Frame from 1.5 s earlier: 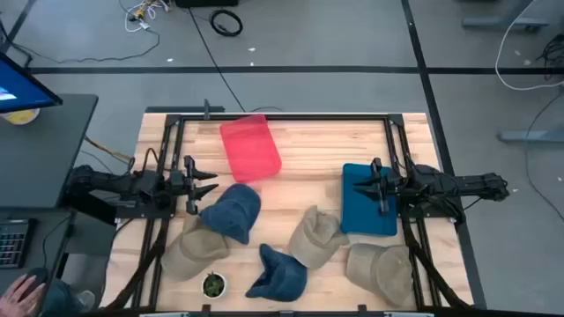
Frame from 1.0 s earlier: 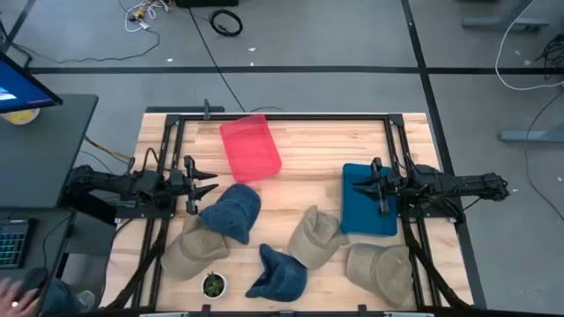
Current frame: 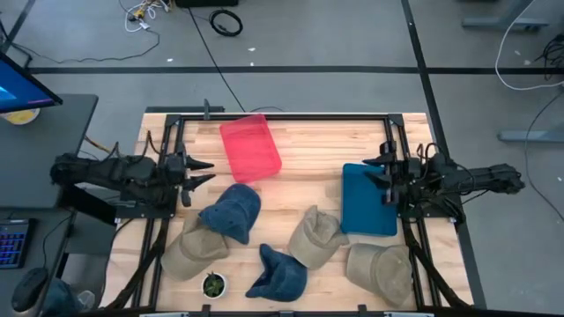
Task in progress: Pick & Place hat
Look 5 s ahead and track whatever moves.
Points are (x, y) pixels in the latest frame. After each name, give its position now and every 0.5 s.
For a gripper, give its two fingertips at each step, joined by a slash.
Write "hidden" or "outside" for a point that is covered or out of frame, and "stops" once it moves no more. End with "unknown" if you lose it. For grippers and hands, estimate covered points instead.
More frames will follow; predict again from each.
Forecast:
blue cap: (233, 213) (233, 213) (233, 213) (236, 214) (247, 196) (255, 154) (250, 133) (252, 140) (250, 144) stops
robot's left gripper: (216, 166)/(217, 175) (226, 189)/(226, 200) (228, 204)/(227, 217) (227, 211)/(227, 214) (247, 200)/(247, 201) (248, 140)/(249, 141) (245, 134)/(247, 135) (247, 137)/(248, 137) (244, 142)/(246, 144) (246, 136)/(252, 143) (267, 170)/(267, 181)
robot's right gripper: (360, 172)/(360, 162) (317, 185)/(317, 173) (310, 186)/(310, 176) (310, 185)/(310, 175) (310, 186)/(310, 176) (310, 186)/(310, 176) (310, 186)/(310, 176) (311, 187)/(311, 177) (311, 187)/(311, 177) (311, 189)/(311, 179) (314, 207)/(312, 197)

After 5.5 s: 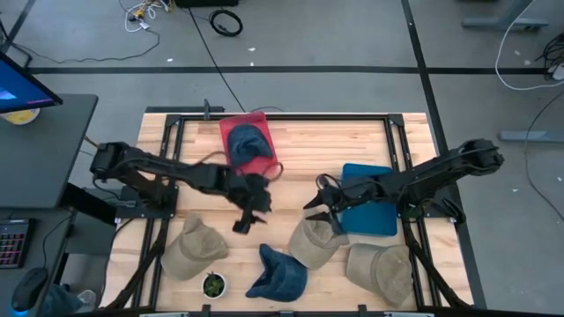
blue cap: (279, 276) (279, 276) (279, 276) (279, 265) (273, 232) (265, 194) (256, 155) (255, 147) stops
beige cap: (316, 238) (316, 238) (316, 238) (315, 236) (313, 231) (312, 225) (310, 219) stops
robot's left gripper: (272, 213)/(267, 224) (279, 250)/(273, 261) (283, 255)/(278, 264) (282, 254)/(282, 254) (259, 203)/(259, 203) (246, 139)/(246, 139) (244, 143)/(245, 143) (245, 150)/(251, 151) (250, 147)/(256, 150) (258, 139)/(258, 139) (256, 147)/(256, 147)

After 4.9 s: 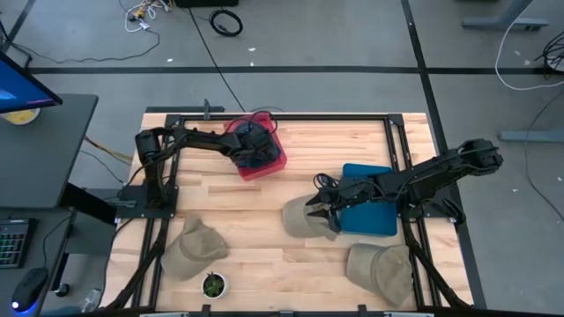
beige cap: (310, 217) (310, 217) (310, 217) (299, 208) (315, 183) (347, 180) (363, 192) (366, 196) stops
robot's right gripper: (307, 215)/(306, 205) (315, 222)/(313, 212) (315, 219)/(315, 210) (306, 211)/(306, 210) (314, 172)/(314, 172) (365, 172)/(365, 172) (365, 186)/(366, 186) (374, 189)/(374, 189) (368, 190)/(373, 190) (355, 211)/(362, 204) (378, 259)/(381, 248)

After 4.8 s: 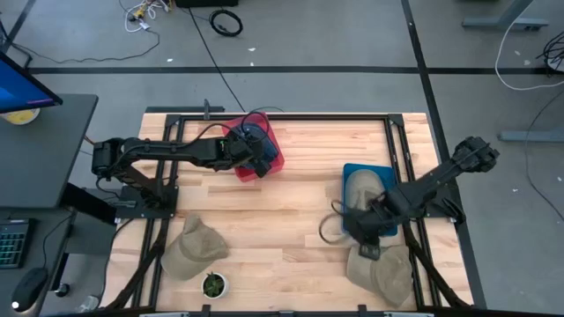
beige cap: (382, 272) (381, 272) (380, 272) (375, 274) (359, 266) (348, 231) (358, 202) (364, 204) (366, 206) (365, 207) (359, 210)
robot's right gripper: (364, 245)/(366, 235) (400, 269)/(403, 257) (397, 268)/(404, 260) (386, 261)/(387, 261) (376, 265)/(376, 265) (351, 225)/(351, 225) (369, 200)/(369, 200) (377, 201)/(377, 201) (392, 212)/(392, 212) (376, 200)/(377, 200) (361, 218)/(364, 218)

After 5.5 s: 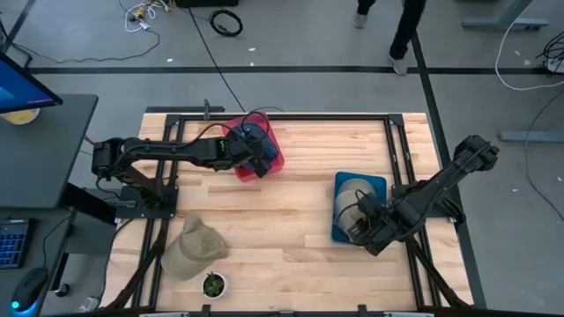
robot's left gripper: (262, 147)/(262, 147) (262, 147)/(262, 147) (262, 147)/(262, 147) (262, 147)/(262, 147) (262, 147)/(262, 147) (261, 147)/(262, 148) (261, 147)/(262, 148) (263, 152)/(263, 153) (241, 185)/(241, 186) (221, 204)/(223, 208) (187, 218)/(198, 222)
robot's right gripper: (358, 224)/(366, 218) (360, 240)/(361, 239) (353, 230)/(353, 230) (340, 220)/(340, 220) (338, 218)/(338, 218) (378, 211)/(378, 211) (362, 216)/(362, 216) (363, 216)/(364, 215) (343, 188)/(345, 183) (314, 175)/(315, 170) (298, 180)/(299, 170)

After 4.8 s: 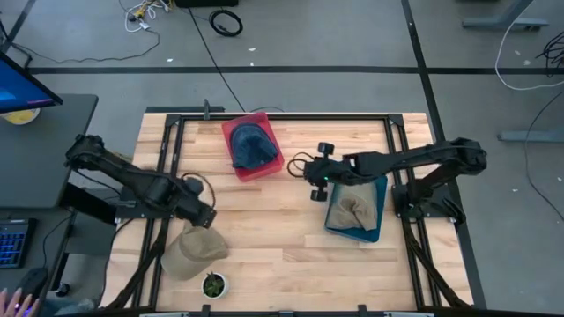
beige cap: (193, 248) (193, 248) (193, 248) (193, 248) (193, 248) (194, 243) (210, 225) (247, 213) (269, 210) (267, 200) (269, 191)
robot's left gripper: (193, 212)/(203, 217) (177, 232)/(190, 233) (186, 238)/(197, 238) (194, 237)/(194, 237) (176, 228)/(186, 232) (180, 229)/(193, 234) (202, 217)/(202, 217) (246, 193)/(246, 194) (274, 195)/(274, 195) (275, 180)/(275, 180) (270, 154)/(272, 163)
robot's right gripper: (306, 174)/(307, 167) (292, 184)/(292, 173) (291, 184)/(291, 173) (287, 187)/(286, 175) (287, 187)/(286, 175) (287, 189)/(285, 178) (282, 196)/(280, 184) (272, 208)/(267, 195) (273, 199)/(270, 187) (277, 190)/(277, 187) (292, 167)/(292, 166)

